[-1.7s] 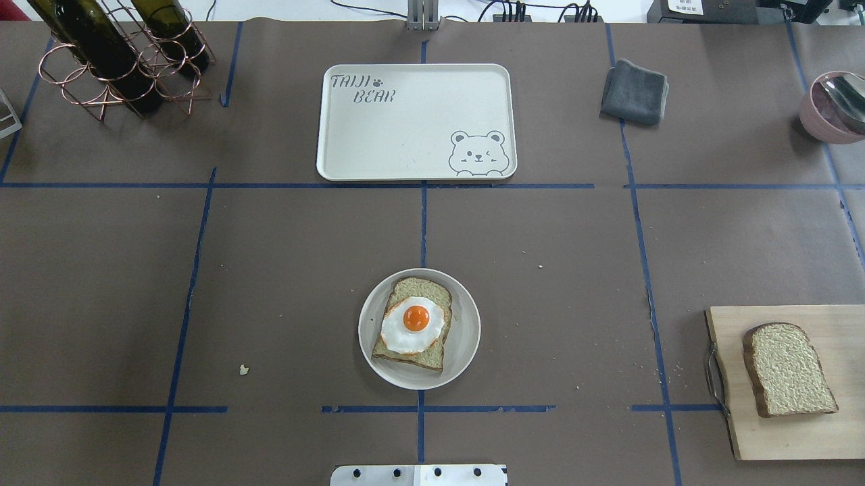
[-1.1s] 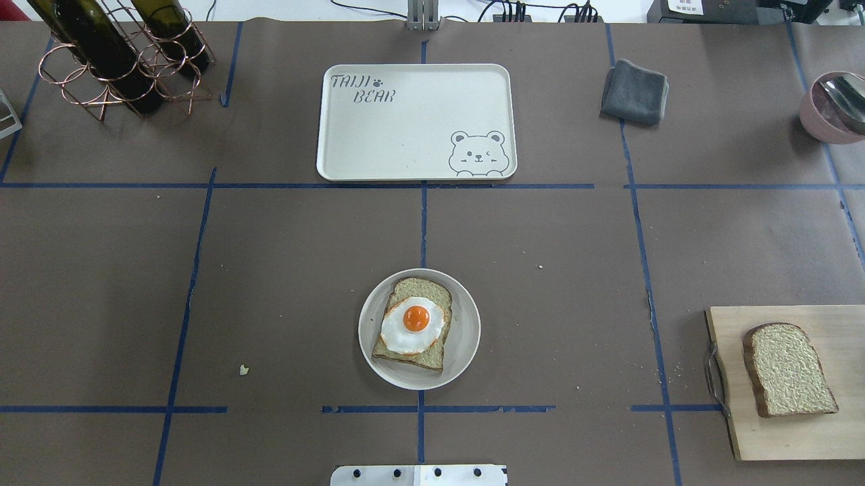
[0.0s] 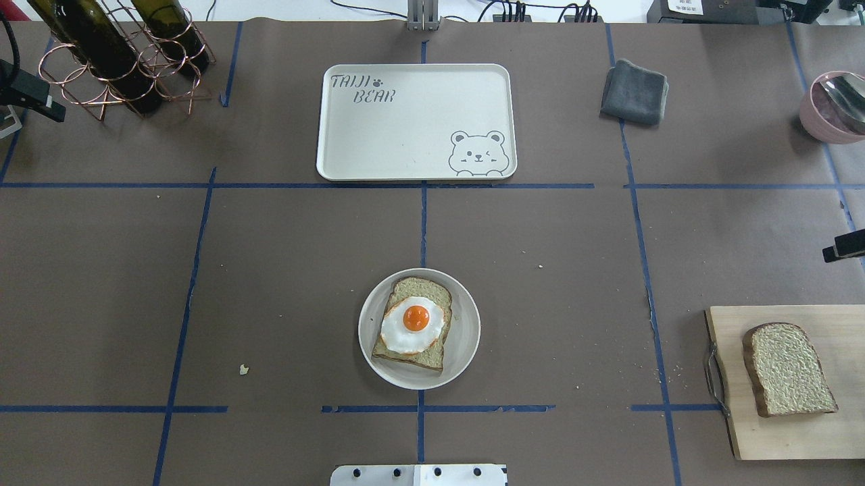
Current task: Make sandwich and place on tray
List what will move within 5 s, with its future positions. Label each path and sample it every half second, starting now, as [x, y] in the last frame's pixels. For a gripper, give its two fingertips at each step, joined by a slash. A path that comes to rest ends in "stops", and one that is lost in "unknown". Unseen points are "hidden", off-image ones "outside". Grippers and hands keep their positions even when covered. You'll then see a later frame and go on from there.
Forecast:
plain bread slice: [788, 370] [788, 370] [788, 370] [788, 370] [788, 370] [789, 370] [791, 370] [793, 370] [772, 358] [748, 338] [632, 278]
robot's left gripper: [4, 117]/[60, 114] [42, 132]/[96, 126] [47, 133]/[101, 127] [49, 131]/[103, 126] [49, 131]/[103, 125] [49, 131]/[103, 126] stops
robot's right gripper: [826, 255]/outside [843, 314]/outside [815, 327]/outside [794, 336]/[843, 338] [796, 355]/[844, 355] [805, 369]/[843, 369] [802, 369]/[828, 369] [808, 368]/[816, 368] [796, 359]/[803, 359] [755, 315]/[757, 315] [622, 253]/[624, 254]

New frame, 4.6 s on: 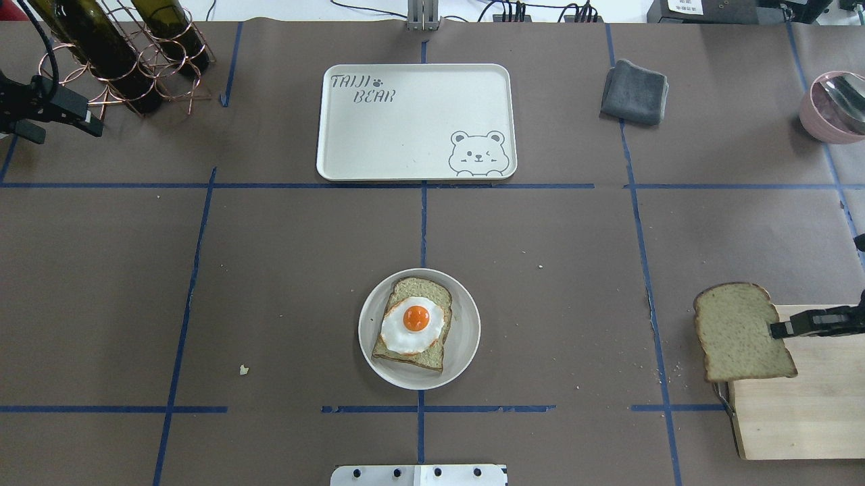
plain bread slice: [742, 332] [599, 262] [455, 306] [420, 324] [427, 323] stops
robot's left gripper: [45, 135]/[99, 129] [44, 137]/[98, 131] [42, 139]/[96, 132] [42, 141]/[96, 134] [44, 142]/[97, 136] [73, 141]/[126, 134] [180, 178]/[233, 169] [264, 238]/[314, 230] [308, 290]/[349, 285] [332, 321]/[365, 317] [349, 336]/[375, 333]
robot's right gripper: [732, 296]/[734, 296] [585, 256]/[587, 257] [471, 307]/[473, 308] [447, 327]/[450, 328] [454, 318]/[458, 319] [458, 270]/[501, 283] [536, 220]/[592, 229] [646, 188]/[703, 184] [723, 186]/[778, 178] [753, 188]/[807, 180] [757, 188]/[811, 181]

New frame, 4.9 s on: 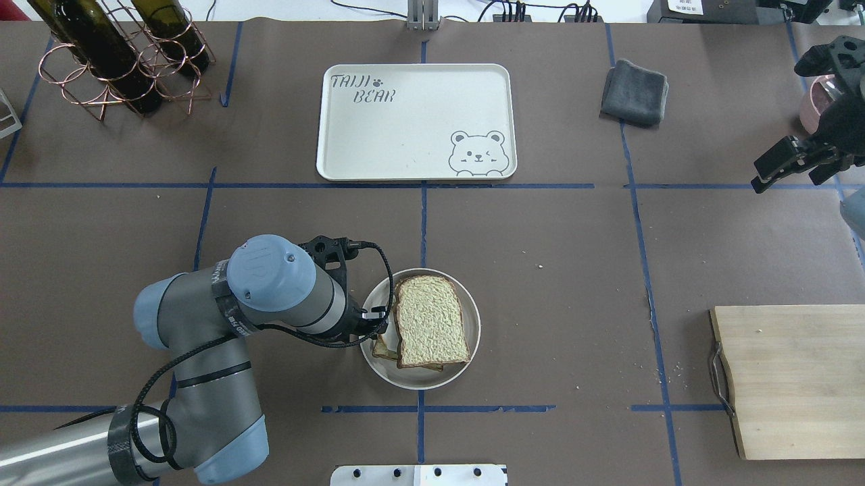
plain bread slice: [431, 321] [432, 321] [438, 313] [437, 283] [428, 211] [417, 155] [417, 97] [426, 92] [428, 105] stops
round white plate: [419, 328] [420, 328] [424, 320] [423, 293] [417, 226] [412, 172] [417, 115] [423, 109] [423, 122] stops
bread slice with fried egg: [414, 325] [414, 325] [418, 316] [416, 289] [410, 226] [406, 172] [412, 117] [419, 112] [419, 124] stops
robot's left gripper: [347, 336]/[375, 333] [356, 335]/[372, 334] [366, 323]/[368, 323] [360, 295]/[362, 294] [360, 253]/[362, 252] [365, 198]/[366, 196] [381, 151]/[382, 150] [391, 153]/[392, 151] [391, 160]/[393, 158] [360, 177]/[388, 144] [287, 188]/[330, 161]
robot's right gripper: [756, 188]/[810, 181] [758, 187]/[812, 180] [761, 185]/[815, 178] [766, 181]/[821, 174] [769, 179]/[823, 172] [773, 177]/[828, 171] [776, 177]/[831, 171] [775, 177]/[831, 171] [775, 177]/[831, 171] [776, 176]/[831, 171] [805, 176]/[862, 170]

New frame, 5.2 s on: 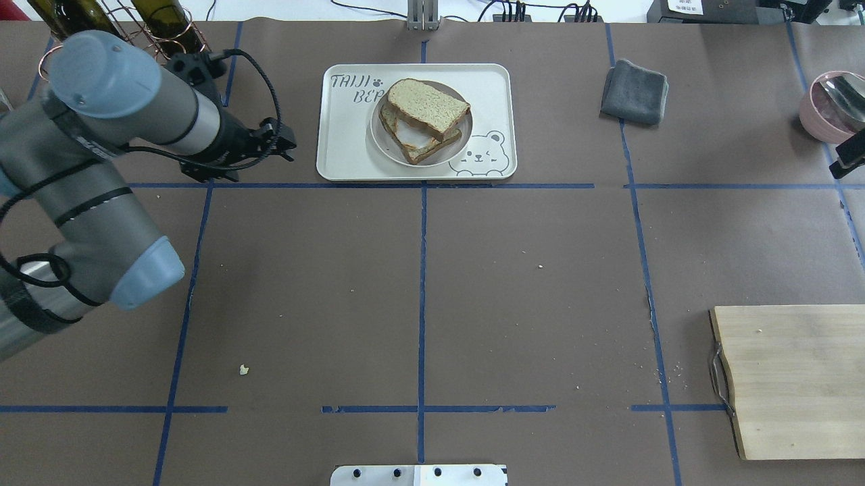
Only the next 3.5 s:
robot's left gripper: [245, 176]/[294, 157] [108, 121]/[167, 124] outside/[4, 110] outside outside outside outside outside
robot's right gripper: [831, 174]/outside outside outside outside outside outside outside outside

